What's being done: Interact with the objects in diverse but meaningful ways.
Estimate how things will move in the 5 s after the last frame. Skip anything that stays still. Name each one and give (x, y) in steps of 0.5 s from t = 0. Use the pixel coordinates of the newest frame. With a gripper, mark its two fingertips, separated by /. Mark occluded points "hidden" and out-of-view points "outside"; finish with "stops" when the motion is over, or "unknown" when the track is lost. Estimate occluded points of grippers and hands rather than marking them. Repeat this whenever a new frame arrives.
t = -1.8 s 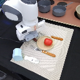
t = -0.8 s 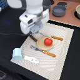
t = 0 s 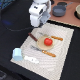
brown toy sausage: (33, 37) (33, 37) (33, 37) (33, 37) (33, 37) (33, 37) (36, 33) (40, 29) (42, 26) (42, 25) (42, 25)
gripper: (41, 24)/(43, 22) (39, 25)/(41, 23) (36, 29)/(38, 27) (32, 34)/(34, 32) (30, 37)/(33, 35) (31, 37)/(33, 35) (35, 33)/(36, 31) (40, 28)/(40, 26) (43, 25)/(42, 22) (43, 23)/(42, 21) (44, 19)/(43, 17)

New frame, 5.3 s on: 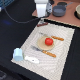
light blue cup: (18, 55) (18, 55) (18, 55) (18, 55) (18, 55) hidden hidden hidden (18, 55) (18, 55) (19, 53)
gripper: (42, 17)/(43, 15) (37, 21)/(38, 19) (30, 28)/(30, 25) (21, 36)/(21, 33) (17, 44)/(17, 40) (20, 51)/(21, 47) (20, 53)/(21, 49) (19, 52)/(20, 48) (17, 54)/(18, 50) (14, 57)/(15, 52) (15, 55)/(16, 51)

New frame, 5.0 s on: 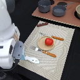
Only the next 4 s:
light blue cup: (19, 53) (26, 42) (33, 32) (34, 29) hidden hidden (30, 35) stops
gripper: (15, 55)/(16, 51) (22, 44)/(22, 40) (32, 33)/(30, 30) (32, 30)/(31, 27) (29, 33)/(28, 30) (28, 37)/(27, 34) (29, 33)/(28, 30) (32, 22)/(30, 20) (36, 21)/(34, 18)

